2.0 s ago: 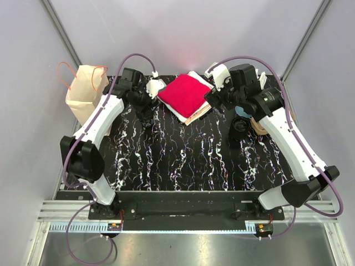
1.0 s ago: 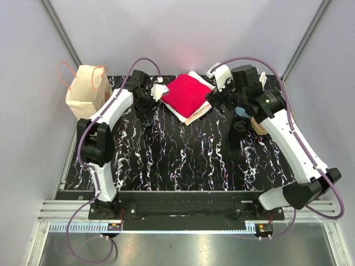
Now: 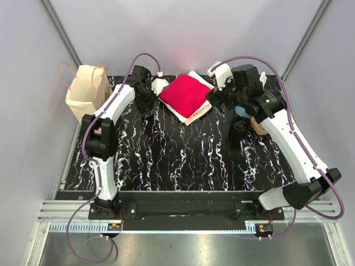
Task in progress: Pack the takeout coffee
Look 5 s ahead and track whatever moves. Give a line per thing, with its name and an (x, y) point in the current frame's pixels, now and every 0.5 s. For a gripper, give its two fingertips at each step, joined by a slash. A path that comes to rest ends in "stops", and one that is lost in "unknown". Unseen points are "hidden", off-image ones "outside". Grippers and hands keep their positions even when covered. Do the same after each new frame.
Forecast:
stack of black cups: (146, 108) (149, 102) (155, 100) stops
single black cup: (146, 106) (148, 100) (154, 99) stops
robot's left gripper: (150, 107)/(150, 108) (153, 101)/(154, 102) (160, 100)/(161, 101) (159, 95)/(165, 102) (155, 88)/(163, 97) (152, 88)/(160, 96) (155, 95)/(160, 100) (156, 95)/(159, 99) (157, 96)/(159, 98) stops

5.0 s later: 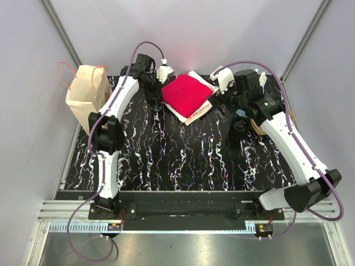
robot's left gripper: (159, 97)/(159, 97) (160, 97)/(160, 97) (160, 97)/(160, 97) (160, 96)/(160, 96) (160, 96)/(161, 97) (161, 96)/(161, 96) (160, 96)/(160, 96) (160, 90)/(160, 90) (159, 92)/(160, 93) (159, 93)/(161, 95) (159, 97)/(161, 99)

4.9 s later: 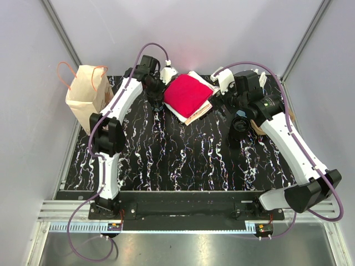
robot's left gripper: (159, 96)/(161, 98) (160, 97)/(162, 100) (160, 97)/(162, 99) (160, 96)/(162, 98) (160, 96)/(161, 97) (159, 95)/(160, 96) (160, 95)/(160, 95) (159, 93)/(159, 93) (159, 86)/(159, 86) (160, 90)/(160, 90) (159, 86)/(159, 86)

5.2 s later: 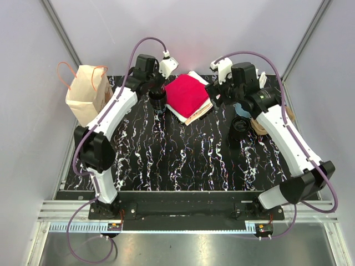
single black cup: (158, 96) (158, 95) (162, 100) (180, 132) (186, 139) stops
robot's left gripper: (159, 83)/(159, 83) (158, 77)/(158, 77) (170, 91)/(170, 91) (183, 132)/(183, 132) (188, 138)/(188, 138) (191, 142)/(191, 142) (192, 143)/(192, 143) (191, 144)/(192, 145) (189, 139)/(193, 151) (172, 111)/(183, 129) (148, 113)/(161, 127)
robot's right gripper: (212, 100)/(229, 88) (209, 91)/(228, 81) (221, 88)/(241, 80) (247, 94)/(270, 87) (251, 95)/(273, 89) (250, 96)/(272, 90) (250, 96)/(272, 90) (250, 96)/(271, 91) (249, 97)/(271, 92) (243, 109)/(263, 103) (236, 125)/(250, 117)

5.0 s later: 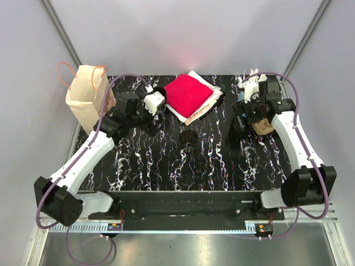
black cup lid: (241, 125) (241, 125) (241, 125) (241, 123) (234, 116) (214, 107) (194, 115) (192, 119) (194, 120) (194, 123) (189, 118)
robot's left gripper: (148, 113)/(162, 126) (145, 119)/(158, 132) (146, 121)/(158, 134) (147, 122)/(159, 135) (148, 121)/(159, 135) (163, 104)/(167, 126) (184, 112)/(180, 135) (190, 114)/(185, 136) (190, 122)/(189, 128) (191, 127)/(191, 130) (179, 114)/(179, 116)
robot's right gripper: (236, 124)/(251, 116) (235, 134)/(245, 124) (235, 133)/(239, 127) (237, 130)/(237, 129) (235, 120)/(235, 120) (211, 119)/(211, 119) (194, 122)/(194, 122) (192, 128)/(192, 128) (193, 130)/(193, 130) (202, 138)/(202, 125) (221, 143)/(225, 121)

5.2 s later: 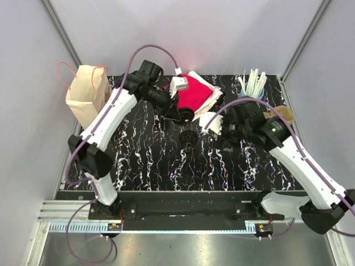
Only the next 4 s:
black cup lid: (185, 115) (186, 119) (187, 120) (187, 124) (187, 125) (186, 126) (186, 127) (187, 128) (192, 125)
robot's left gripper: (180, 117)/(181, 119) (183, 125)/(183, 126) (184, 124)/(184, 125) (183, 128)/(184, 129) (182, 128)/(183, 130) (182, 129)/(182, 130) (182, 128)/(182, 130) (176, 109)/(178, 117) (143, 98)/(149, 102)
robot's right gripper: (216, 142)/(219, 120) (193, 146)/(190, 128) (189, 149)/(186, 135) (191, 145)/(187, 133) (190, 140)/(188, 134) (188, 136)/(188, 135) (187, 137)/(187, 137) (188, 141)/(188, 141) (191, 137)/(191, 137)

